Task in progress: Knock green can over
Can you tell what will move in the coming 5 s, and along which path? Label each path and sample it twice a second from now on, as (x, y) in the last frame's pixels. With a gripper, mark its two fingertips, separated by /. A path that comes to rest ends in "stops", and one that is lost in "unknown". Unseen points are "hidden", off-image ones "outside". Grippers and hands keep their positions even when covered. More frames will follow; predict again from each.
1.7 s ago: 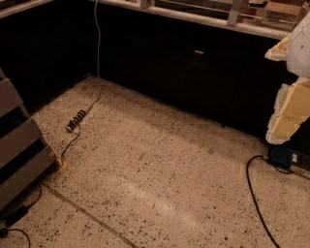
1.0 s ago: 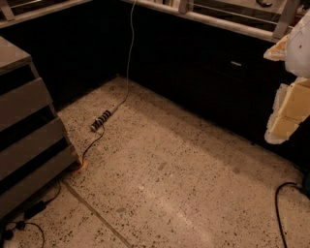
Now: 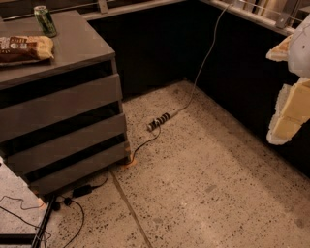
green soda can: (45, 21) (110, 17) (132, 19) (131, 26) (139, 30) (148, 34) (184, 41) (163, 48) (157, 58) (178, 68) (184, 72)

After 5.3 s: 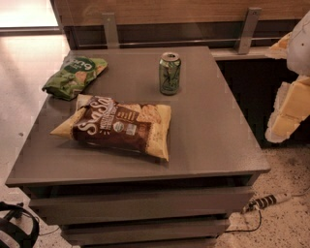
robot gripper with yellow fingers: (273, 138)/(267, 55) (264, 119)/(264, 47) (251, 103)/(260, 43) (230, 96)/(245, 44) (207, 91)/(226, 46) (191, 85)/(211, 43) (179, 80)/(201, 40) (171, 81)/(193, 43) (167, 83)/(190, 47) (165, 85)/(188, 52) (163, 83)/(182, 56)

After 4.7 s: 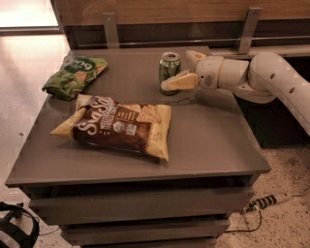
green soda can: (170, 74) (170, 73) (170, 73) (169, 71) (168, 71) (171, 70) (183, 62) (186, 59) (187, 61) (187, 65) (185, 71)
robot gripper with yellow fingers: (164, 86)/(188, 53) (163, 82)/(180, 57) (161, 77)/(171, 61) (161, 75)/(169, 62) (160, 75)/(168, 62) (163, 74)/(170, 60) (175, 67)/(182, 53) (179, 65)/(184, 51) (180, 68)/(184, 53) (181, 73)/(183, 58) (179, 80)/(181, 63)

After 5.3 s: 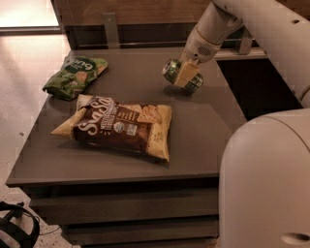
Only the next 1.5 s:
green soda can: (183, 76) (180, 79) (176, 81) (174, 83)
robot gripper with yellow fingers: (178, 85)/(179, 68) (175, 88)/(177, 71) (173, 91)/(174, 73) (171, 93)/(173, 75)

